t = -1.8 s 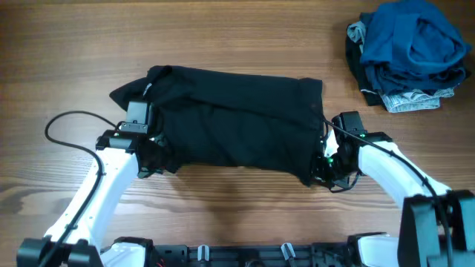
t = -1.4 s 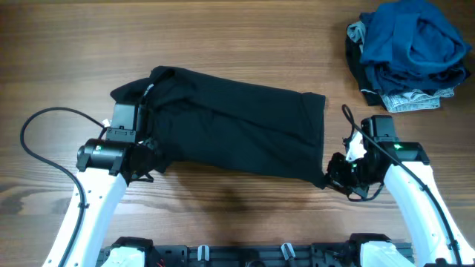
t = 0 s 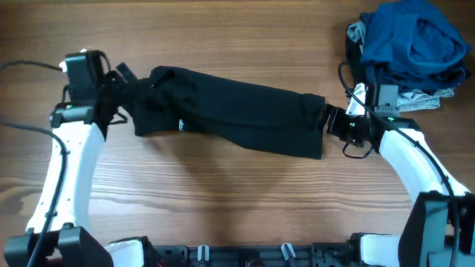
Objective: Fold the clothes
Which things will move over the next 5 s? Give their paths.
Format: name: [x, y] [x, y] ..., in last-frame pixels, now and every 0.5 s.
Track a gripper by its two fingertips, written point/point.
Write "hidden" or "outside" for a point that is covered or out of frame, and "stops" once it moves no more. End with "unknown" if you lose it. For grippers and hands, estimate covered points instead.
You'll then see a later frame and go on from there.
black shirt with white logo: [226, 111] [226, 111] [242, 112] [235, 110] [224, 109] [223, 110] [223, 110] [223, 110] [223, 110] [223, 110] [217, 106]
robot's left gripper: [102, 98]/[132, 76] [87, 110]/[117, 87] [90, 117]/[120, 94] [90, 117]/[120, 94] [91, 117]/[121, 94] [98, 116]/[127, 93] [128, 101]/[155, 97] [144, 92]/[170, 99] [152, 90]/[173, 95] [165, 101]/[178, 106] [161, 81]/[161, 81]
robot's right gripper: [311, 118]/[338, 130] [309, 122]/[329, 125] [338, 130]/[339, 130] [299, 109]/[299, 109] [267, 101]/[268, 101] [246, 91]/[275, 86] [260, 94]/[290, 92] [261, 99]/[292, 98] stops

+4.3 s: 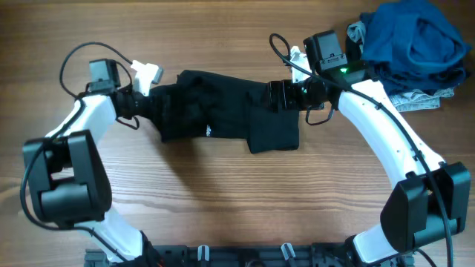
black shirt with white logo: [223, 110] [220, 108] [229, 109] [248, 115] stops
robot's left gripper: [159, 97]/[180, 104] [169, 98]/[169, 98] [201, 88]/[201, 88] [252, 106]/[252, 106] [270, 95]/[297, 114] [138, 54]/[175, 46] [140, 70]/[174, 58] [140, 70]/[174, 59] [138, 71]/[171, 58] [133, 70]/[168, 57] [131, 70]/[166, 57]
robot's right gripper: [262, 102]/[293, 101] [262, 102]/[293, 101] [262, 102]/[293, 101] [345, 22]/[378, 33] [350, 24]/[383, 36] [278, 57]/[307, 64] [247, 89]/[275, 94] [265, 98]/[265, 98] [302, 107]/[302, 107] [231, 98]/[249, 84] [238, 106]/[245, 97]

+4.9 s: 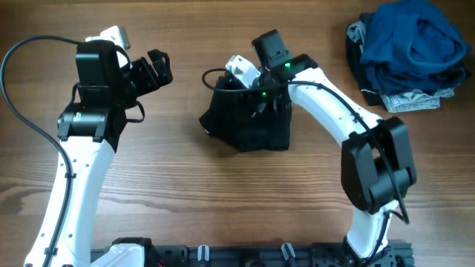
black shirt with white logo: [249, 113] [262, 116] [276, 119] [278, 119] [278, 119] [274, 119] [269, 118] [262, 114] [308, 74] [387, 12] [419, 9]
robot's left gripper: [131, 70]/[166, 57] [129, 70]/[164, 57] [129, 70]/[164, 57] [129, 70]/[164, 57] [129, 70]/[164, 57] [130, 76]/[165, 63] [131, 77]/[166, 65] [131, 77]/[166, 64] [131, 77]/[166, 64] [131, 76]/[166, 64] [136, 81]/[170, 69]
robot's right gripper: [235, 107]/[246, 90] [268, 109]/[268, 109] [294, 108]/[324, 106] [280, 112]/[303, 109] [290, 140]/[290, 140] [281, 134]/[299, 133] [289, 125]/[314, 133] [274, 121]/[275, 121] [282, 82]/[283, 82] outside outside

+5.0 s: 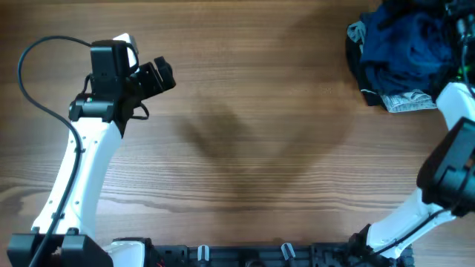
black shirt with white logo: [419, 7] [420, 27] [421, 34] stops
robot's left gripper: [136, 81]/[169, 68] [136, 82]/[170, 69] [136, 79]/[170, 67] [136, 77]/[169, 64] [135, 75]/[169, 63] [135, 75]/[169, 63] [135, 75]/[169, 62] [135, 75]/[169, 63] [135, 75]/[169, 63] [123, 71]/[160, 59] [118, 127]/[153, 123]
robot's right gripper: outside [447, 20]/[446, 21] [456, 27]/[438, 53] [462, 64]/[455, 98] [383, 64]/[420, 67] [339, 88]/[372, 103] [319, 120]/[361, 98] [319, 147]/[358, 133] [321, 146]/[361, 132] stops

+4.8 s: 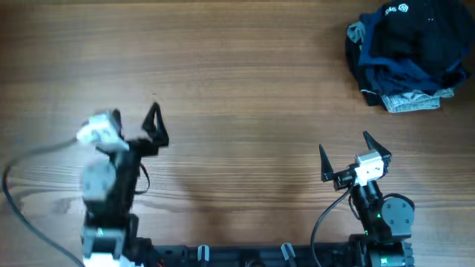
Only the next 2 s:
robot's left gripper: [118, 109]/[154, 103] [119, 140]/[153, 135] [121, 144]/[155, 138] stops

